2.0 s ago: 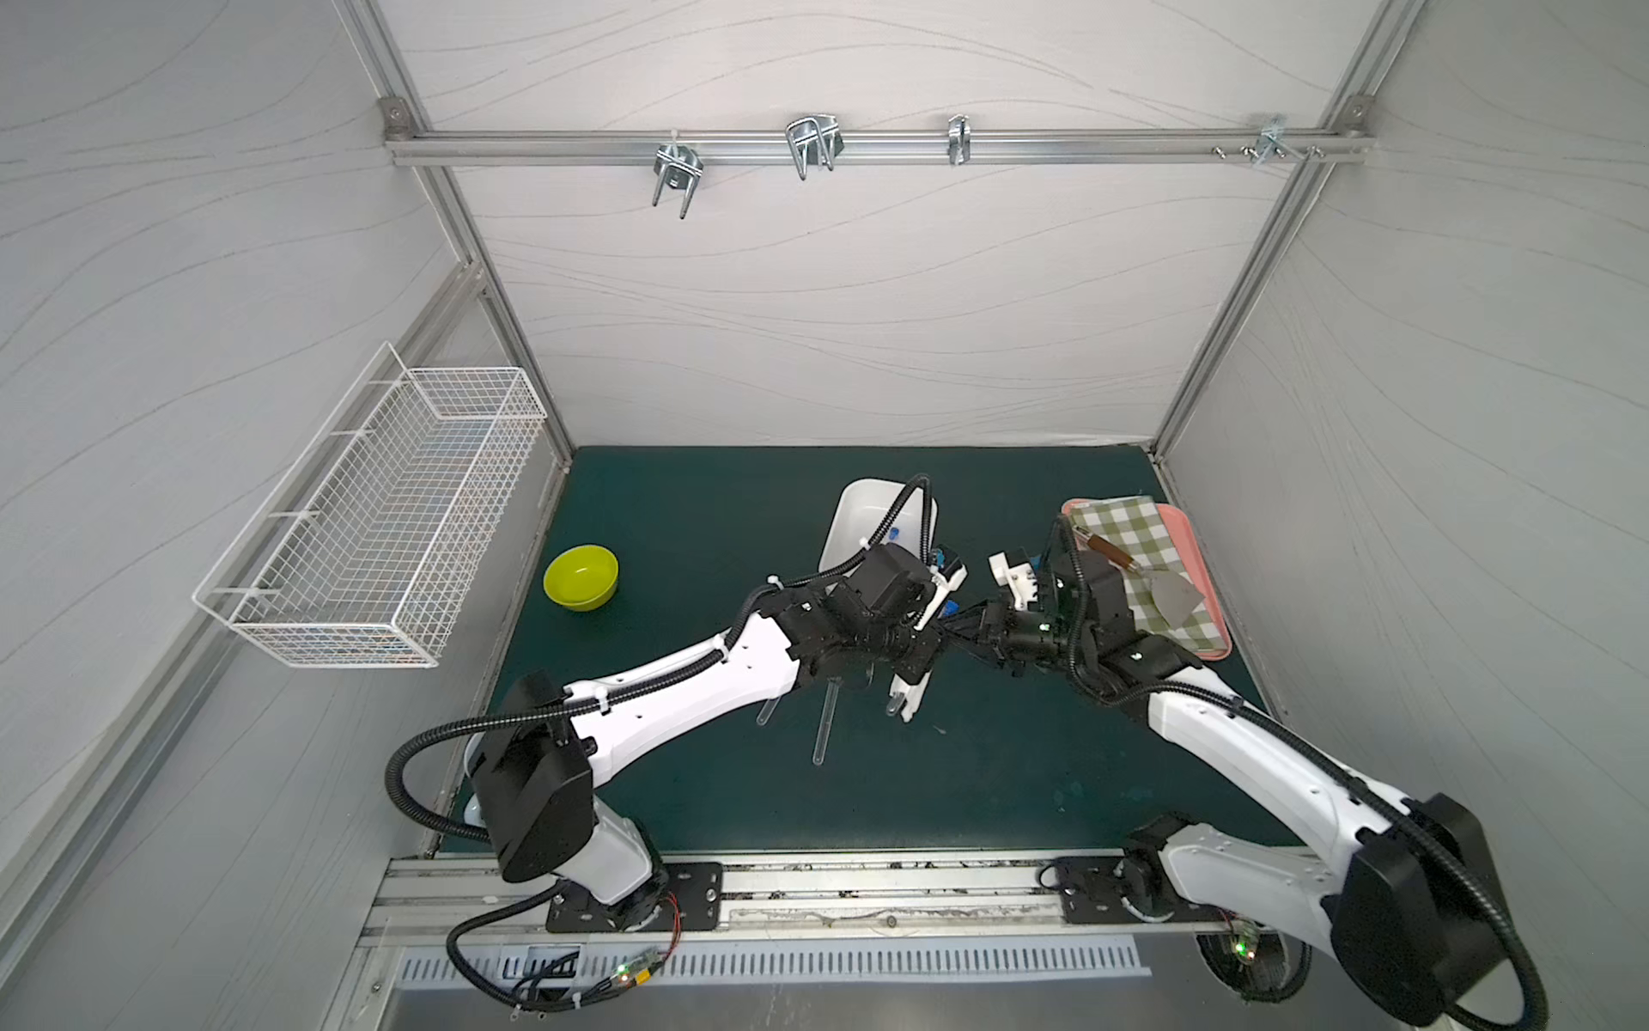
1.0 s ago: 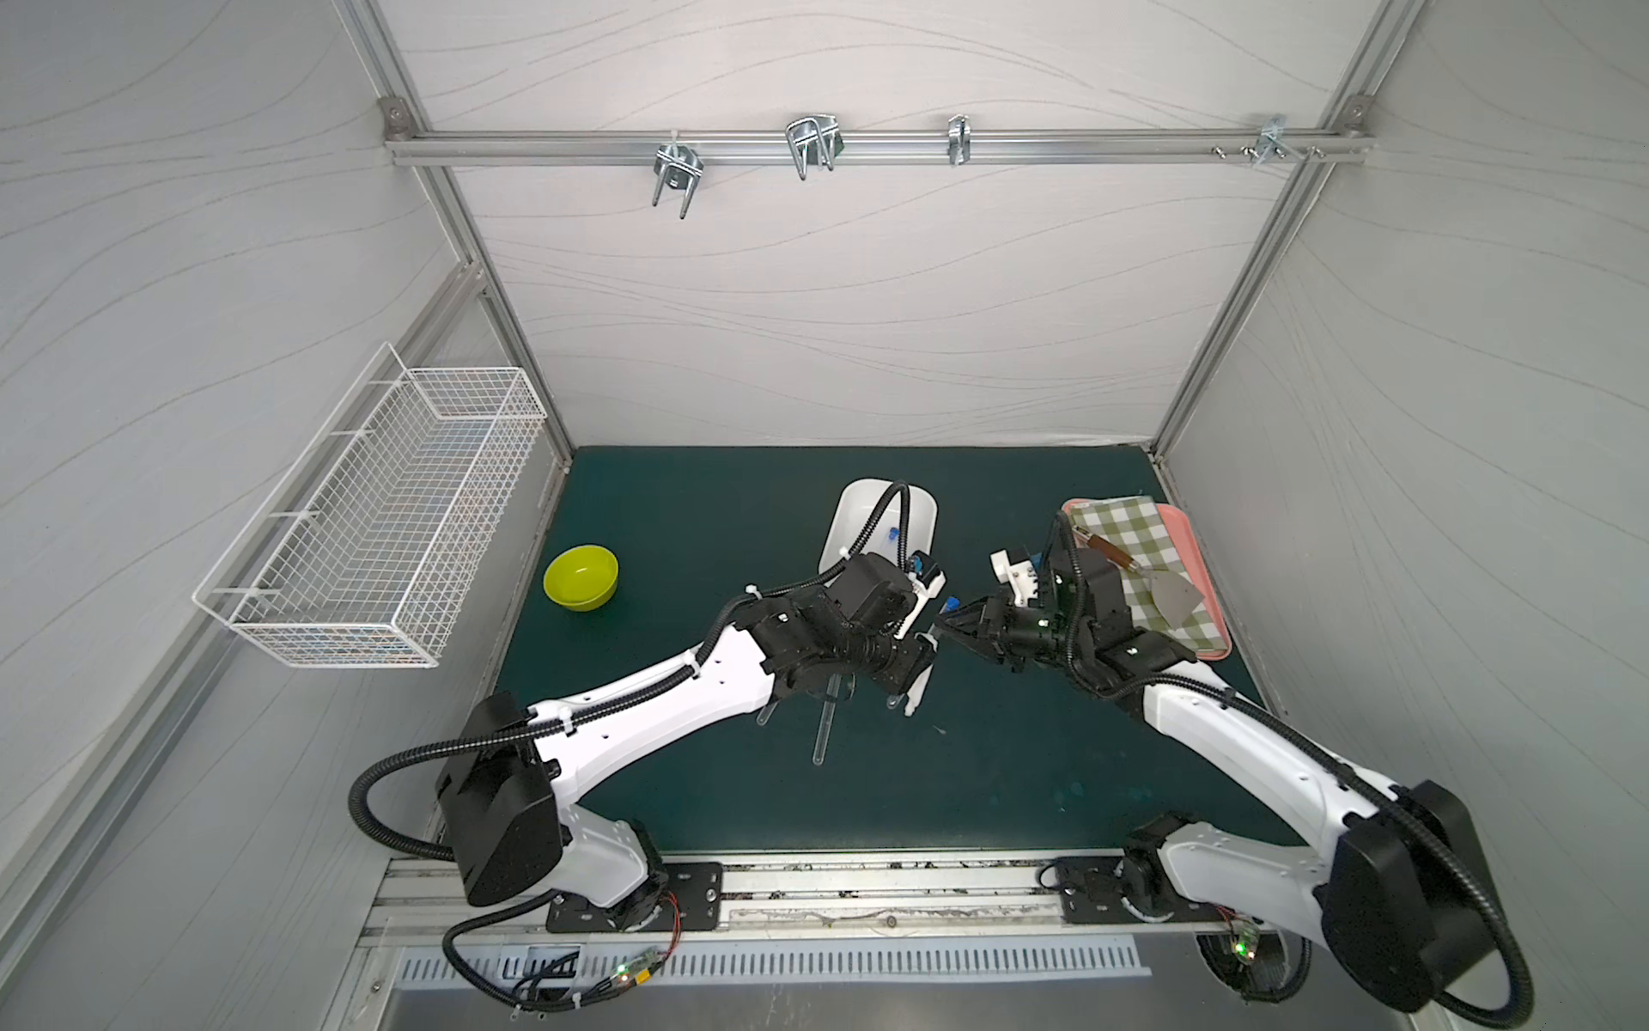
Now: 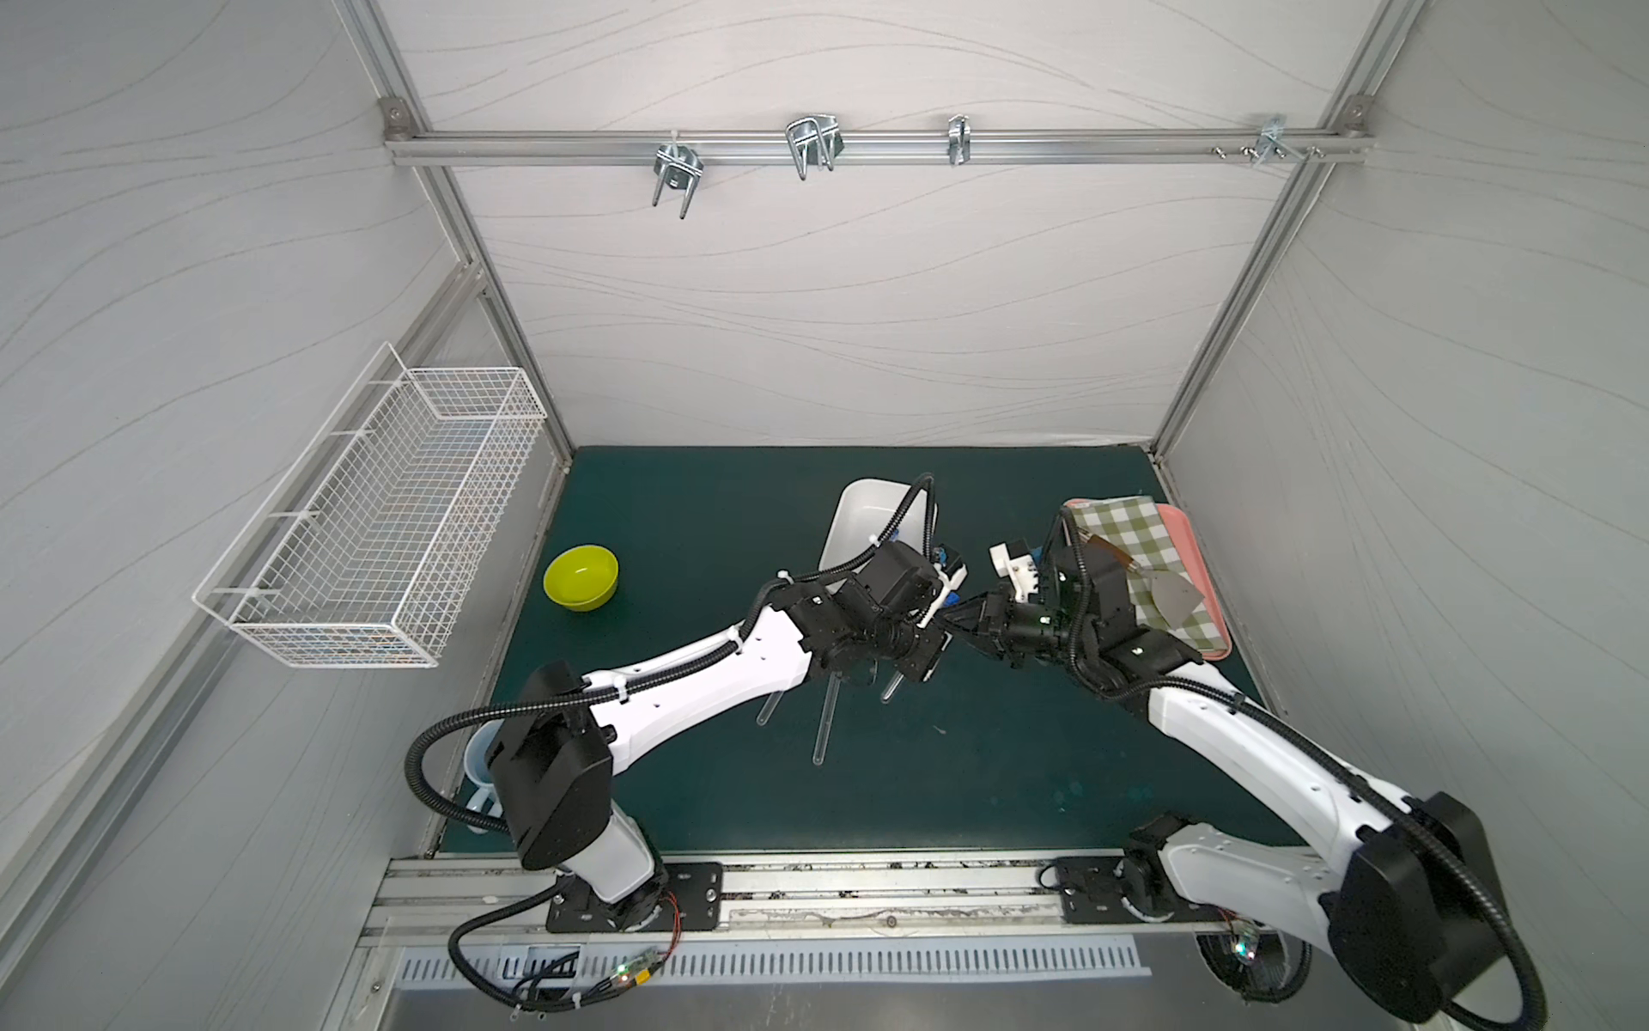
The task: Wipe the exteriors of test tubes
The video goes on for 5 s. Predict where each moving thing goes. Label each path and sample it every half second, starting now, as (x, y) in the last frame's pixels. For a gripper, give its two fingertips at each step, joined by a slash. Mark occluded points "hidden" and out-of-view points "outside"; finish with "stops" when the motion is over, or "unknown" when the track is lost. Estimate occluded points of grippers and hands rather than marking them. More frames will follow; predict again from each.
blue-capped test tube: (920, 650) (922, 626) (915, 647) (922, 621) (926, 619) (929, 616) (925, 616) (921, 591) (903, 556) (884, 538) (866, 548)
white wiping cloth: (922, 652) (920, 650) (920, 647) (917, 647) (920, 648) (922, 649) (926, 645) (898, 670) (879, 699) stops
left gripper: (917, 678)/(935, 650) (904, 688)/(925, 657) (910, 680)/(930, 650) (899, 691)/(922, 655) (900, 688)/(924, 654) (902, 686)/(925, 652) (907, 677)/(928, 645) (885, 694)/(907, 659) (853, 715)/(874, 678) (831, 722)/(854, 683) (818, 726)/(842, 685)
right gripper: (940, 611)/(946, 621) (948, 590)/(953, 601) (935, 608)/(940, 619) (946, 588)/(951, 598) (948, 588)/(953, 598) (950, 588)/(955, 598) (946, 588)/(951, 598) (938, 557)/(944, 567) (918, 522)/(923, 533) (895, 508)/(901, 519) (881, 508)/(894, 524)

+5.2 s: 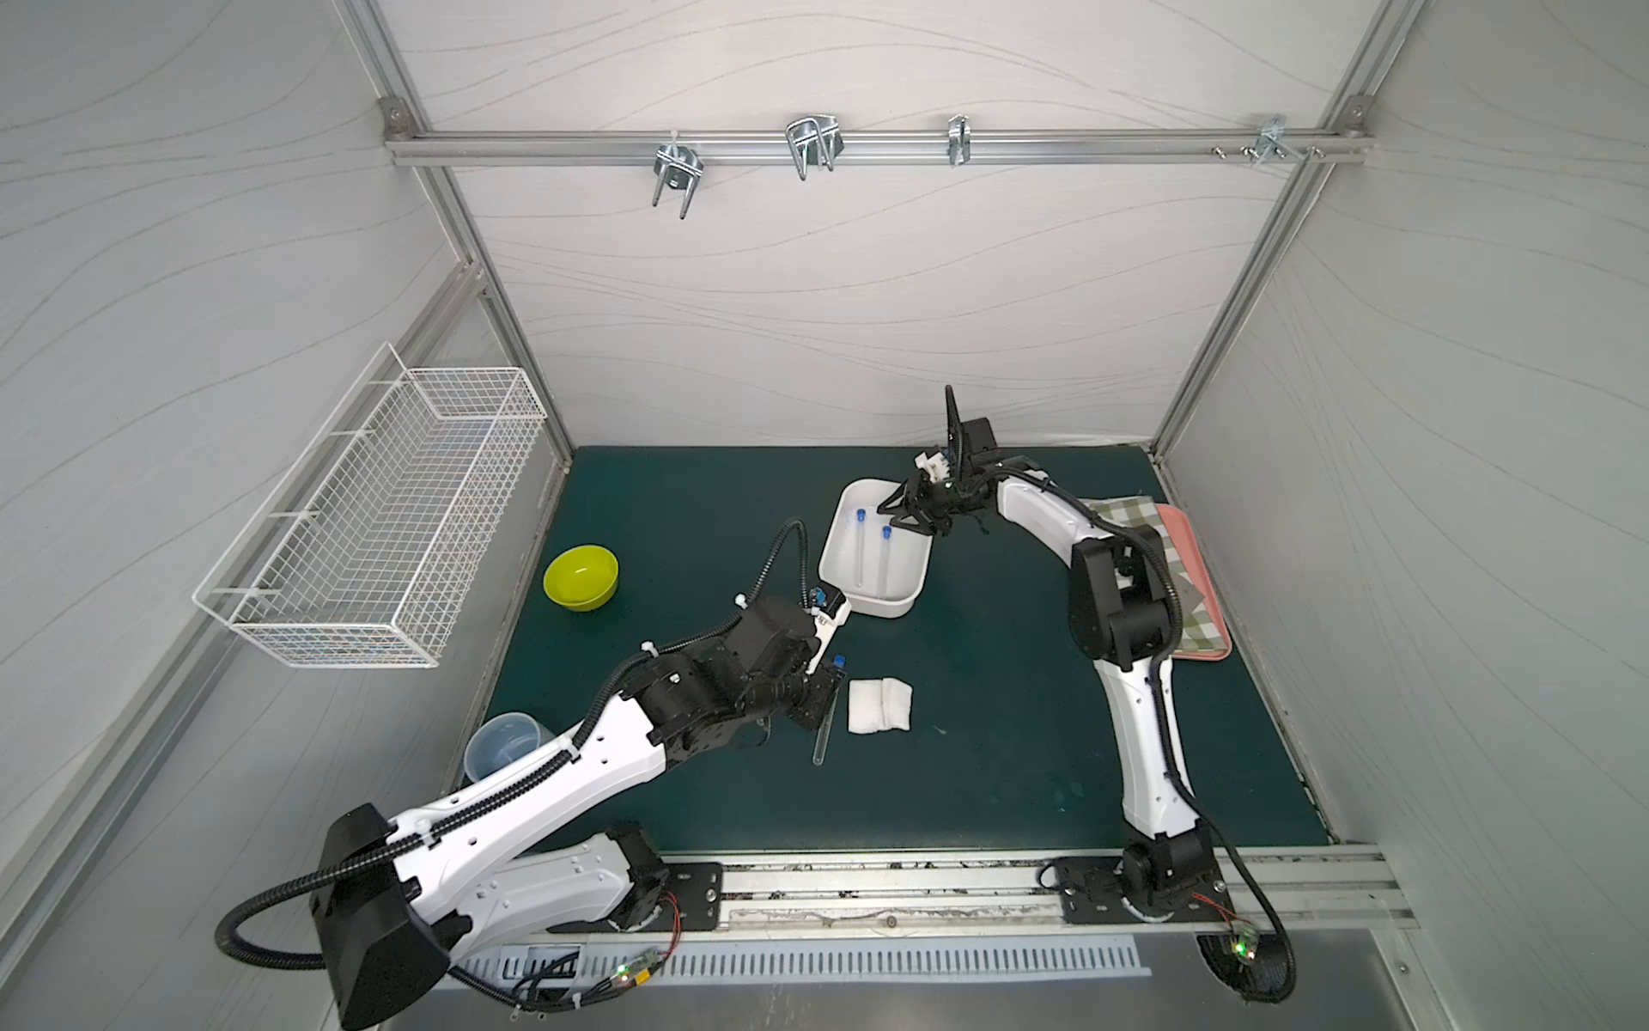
blue-capped test tube: (827, 711) (827, 711) (827, 711) (827, 711) (827, 711) hidden (848, 717) (848, 692) (843, 674) (840, 662) (861, 661)
left gripper: (814, 727)/(837, 686) (804, 732)/(830, 691) (792, 759)/(818, 727) (801, 770)/(829, 751) (808, 773)/(832, 755) (823, 771)/(842, 753) (825, 767)/(841, 755) (824, 745)/(838, 739) (820, 732)/(832, 728) (817, 723)/(829, 721) (834, 716)/(847, 713)
right gripper: (876, 508)/(891, 526) (886, 503)/(902, 521) (932, 616)/(943, 634) (899, 669)/(912, 685) (892, 682)/(905, 698) (897, 691)/(910, 705) (901, 699)/(914, 712) (906, 697)/(919, 710) (906, 707)/(915, 721) (904, 715)/(909, 731) (902, 684)/(907, 700)

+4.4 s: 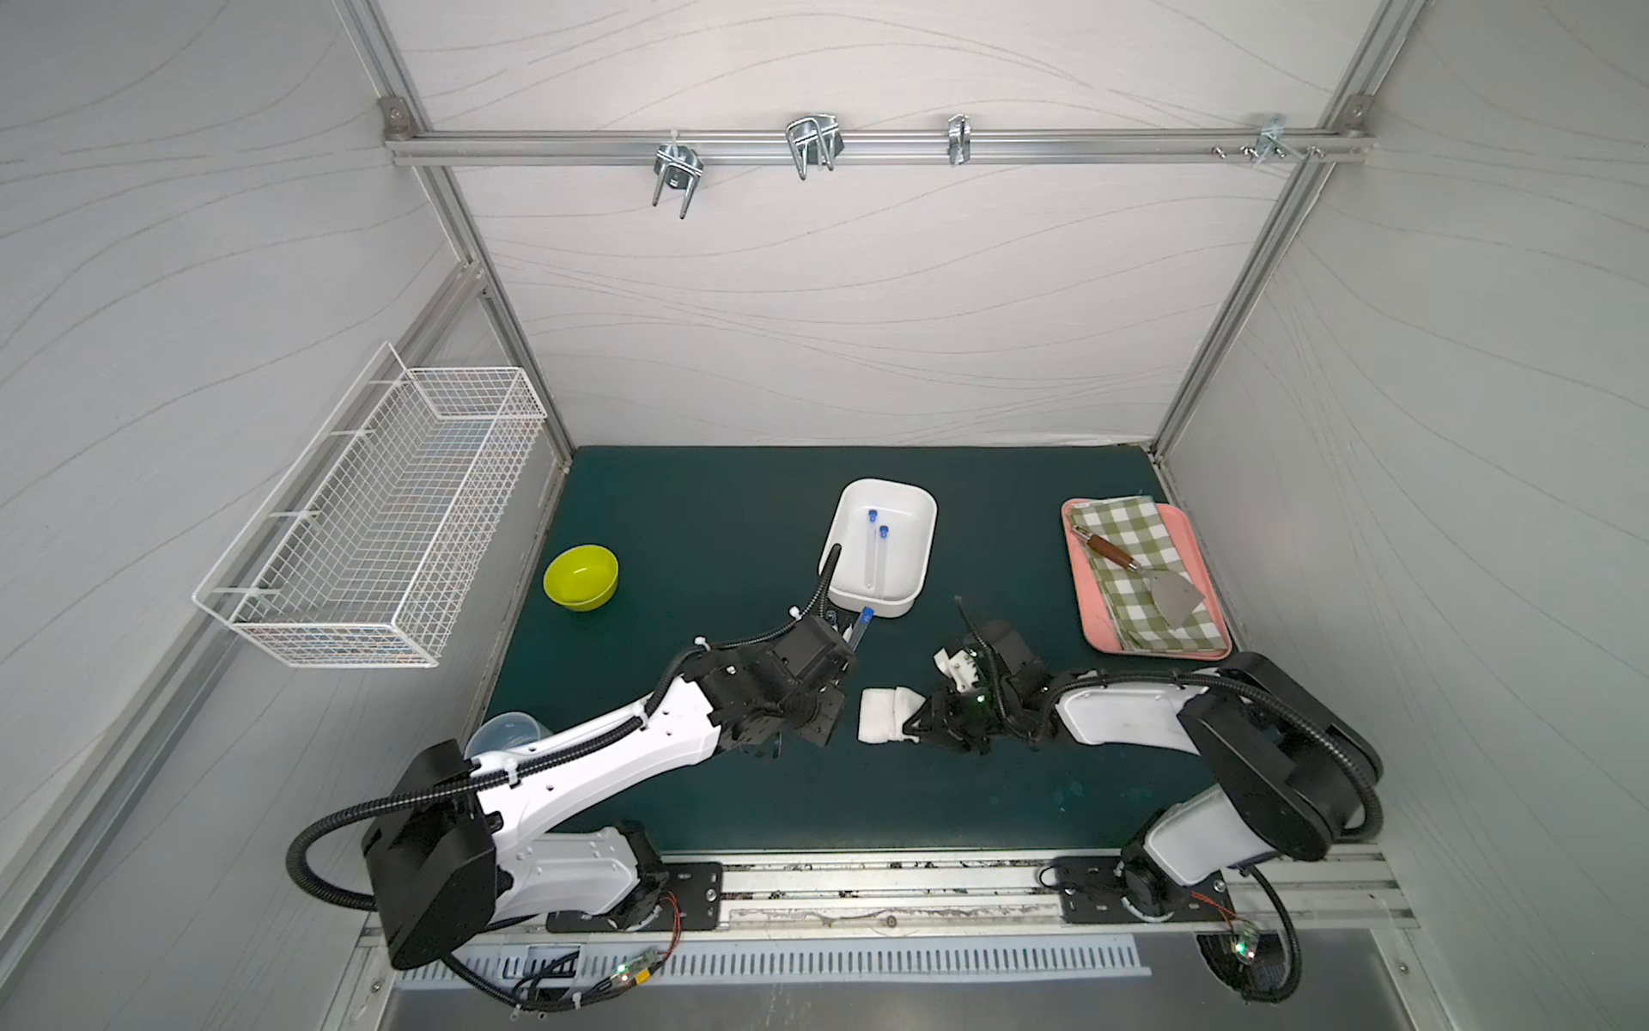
blue-capped test tube: (837, 662) (858, 661) (879, 660) (891, 660) (893, 658) (902, 652) (904, 650) (904, 647) (908, 642) stops
white wiping cloth: (891, 714) (897, 692) (903, 670) (910, 662) (915, 666) (912, 652) (915, 650) (917, 647) (914, 641) stops
left gripper: (814, 724)/(827, 722) (832, 717)/(845, 714) (850, 710)/(863, 706) (863, 705)/(876, 700) (867, 702)/(880, 696) (868, 696)/(881, 691) (871, 693)/(884, 688) stops
right gripper: (904, 719)/(910, 735) (902, 688)/(908, 704) (900, 658)/(906, 673) (902, 642)/(908, 659) (908, 640)/(917, 658) (928, 629)/(935, 642) (930, 626)/(938, 639) (915, 621)/(930, 642) stops

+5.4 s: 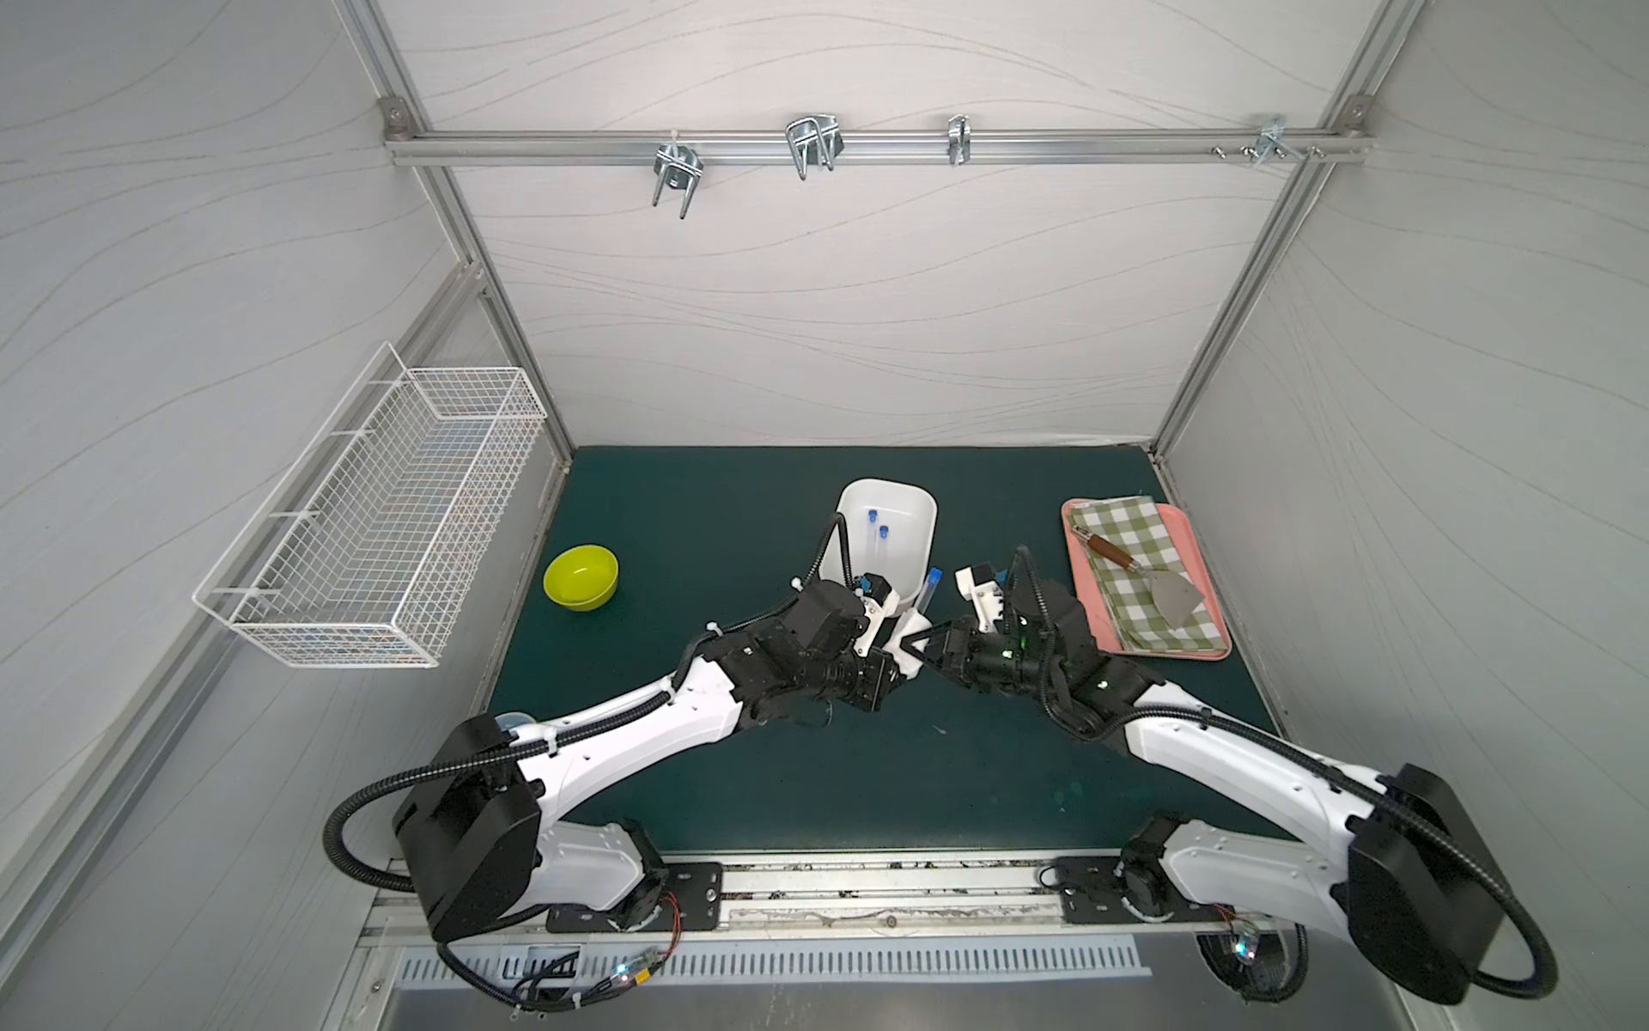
white wiping cloth: (904, 642) (907, 634) (905, 627) (900, 629) (899, 619) (903, 608) (907, 597) (912, 586) (900, 614) (909, 600) (913, 594)
left gripper: (879, 680)/(891, 675) (887, 674)/(898, 666) (894, 668)/(904, 658) stops
right gripper: (902, 637)/(907, 652) (910, 630)/(914, 645) (908, 624)/(911, 637) (897, 619)/(900, 632) (897, 611)/(902, 624) (899, 598)/(903, 611) (902, 584)/(905, 597) (904, 571)/(907, 583) (885, 601)/(888, 614) (894, 586)/(897, 599) (899, 580)/(902, 593)

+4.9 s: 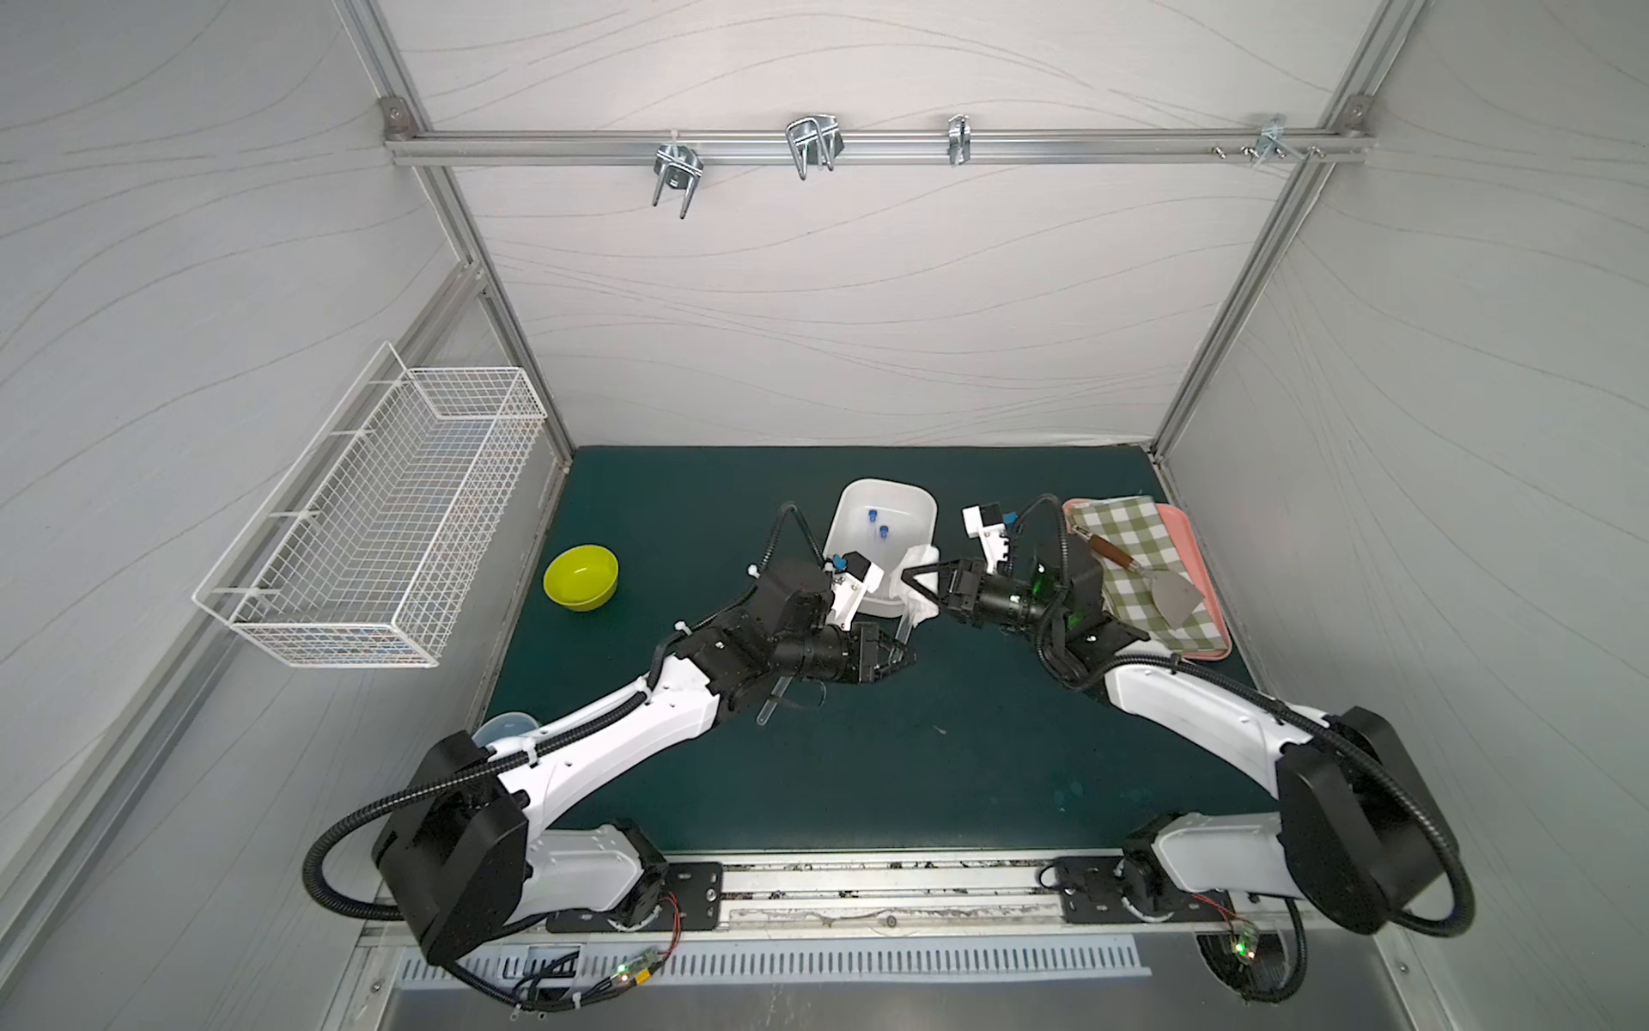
blue-capped test tube: (910, 595) (913, 601) (914, 602) (915, 603) (913, 603) (909, 606) (911, 613) (908, 612) (898, 586) (887, 560) (880, 537)
white wiping cloth: (917, 585) (903, 614) (901, 620) (910, 605) (927, 575) (903, 615) (928, 598) (966, 555) (967, 597) (968, 639) (969, 670)
left gripper: (894, 660)/(904, 650) (897, 663)/(908, 653) (898, 664)/(909, 654) (897, 664)/(907, 654) (892, 663)/(902, 653) (895, 667)/(905, 656) (894, 671)/(905, 661) (890, 669)/(901, 658) (882, 638)/(892, 628) (873, 607)/(883, 597) (867, 579)/(877, 569)
right gripper: (904, 570)/(907, 583) (888, 603)/(890, 616) (885, 608)/(888, 621) (896, 590)/(898, 603) (914, 557)/(917, 570) (890, 601)/(892, 613) (916, 584)/(920, 595) (956, 539)/(961, 549) (957, 579)/(961, 591) (958, 620)/(961, 632) (960, 650)/(962, 663)

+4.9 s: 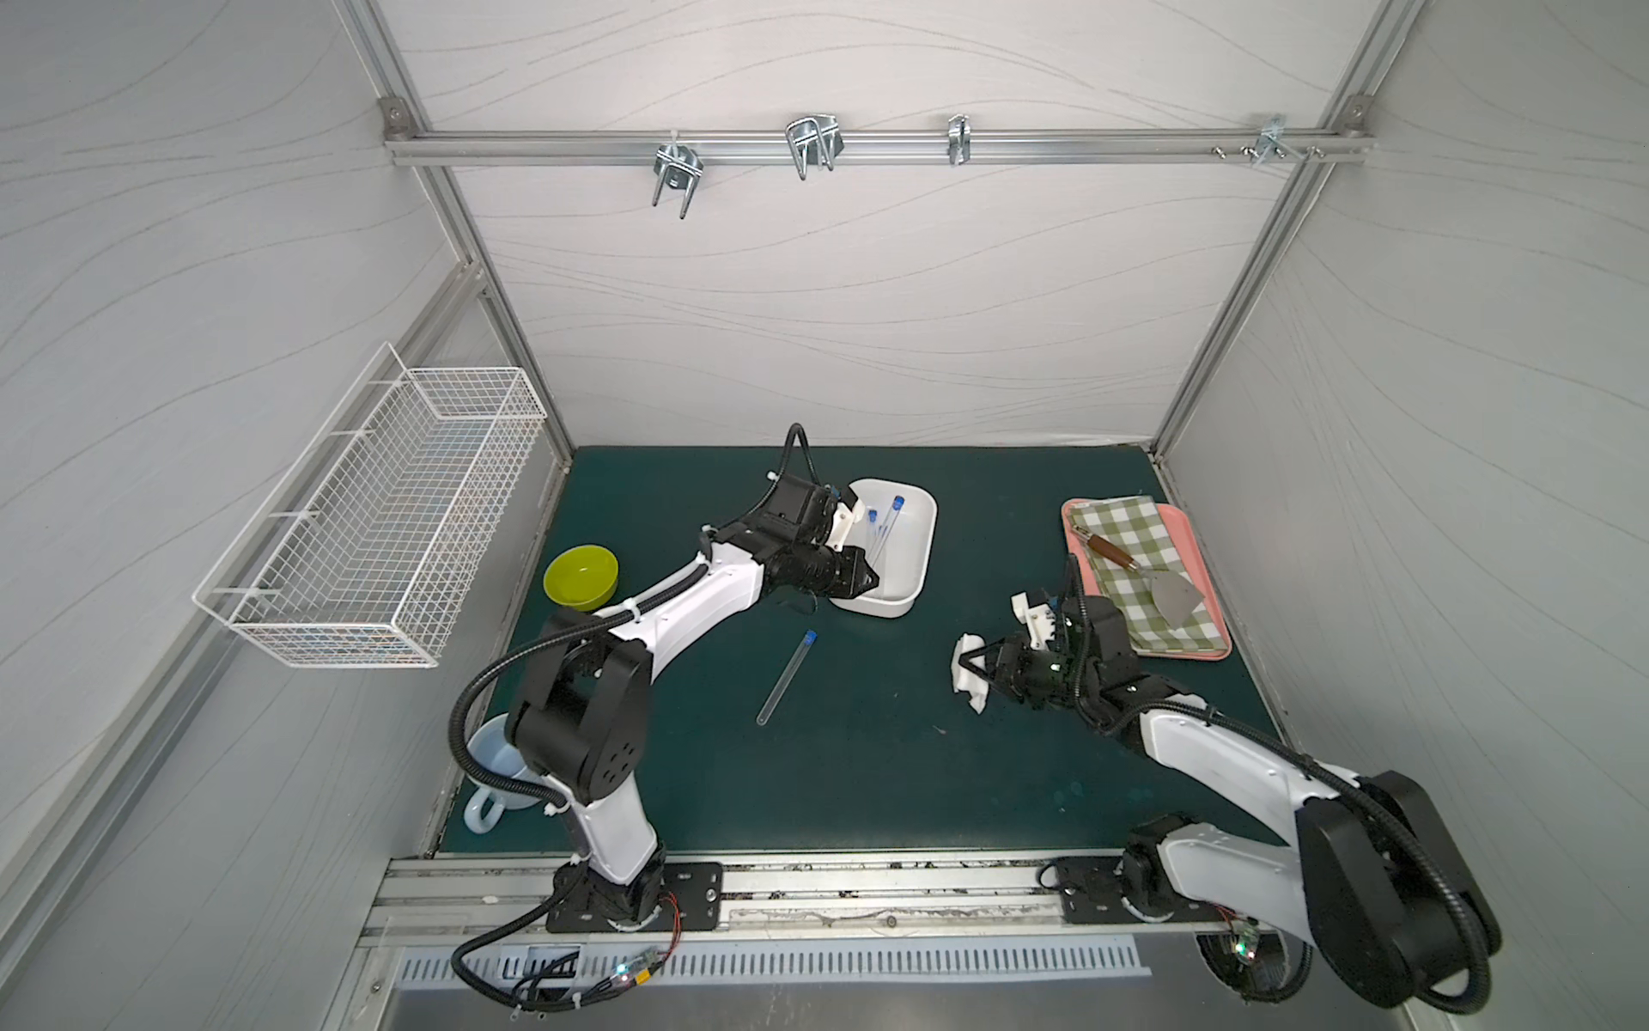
blue-capped test tube: (879, 539) (886, 528) (891, 557) (910, 567) stops
blue-capped test tube: (786, 678) (786, 678) (786, 678) (786, 678) (786, 678) (786, 678) (786, 678) (791, 678) (815, 661) (872, 623) (896, 610)
white wiping cloth: (969, 673) (971, 660) (971, 657) (971, 654) (970, 648) (969, 646) (969, 645) (971, 647) (971, 647) (962, 631) (938, 618)
left gripper: (866, 583)/(876, 572) (873, 564)/(884, 557) (876, 575)/(889, 567) (853, 592)/(870, 571) (801, 649)/(819, 622) (770, 711)/(791, 686) (770, 721)/(791, 706) (778, 719)/(791, 714) (800, 708)/(812, 703) (857, 680)/(870, 669) (879, 667)/(890, 656)
right gripper: (959, 652)/(961, 665) (964, 642)/(966, 655) (964, 639)/(966, 652) (964, 636)/(966, 649) (963, 629)/(965, 642) (961, 626)/(964, 639) (961, 626)/(964, 639) (964, 626)/(966, 639) (964, 628)/(966, 641) (954, 610)/(957, 623) (932, 599)/(935, 612)

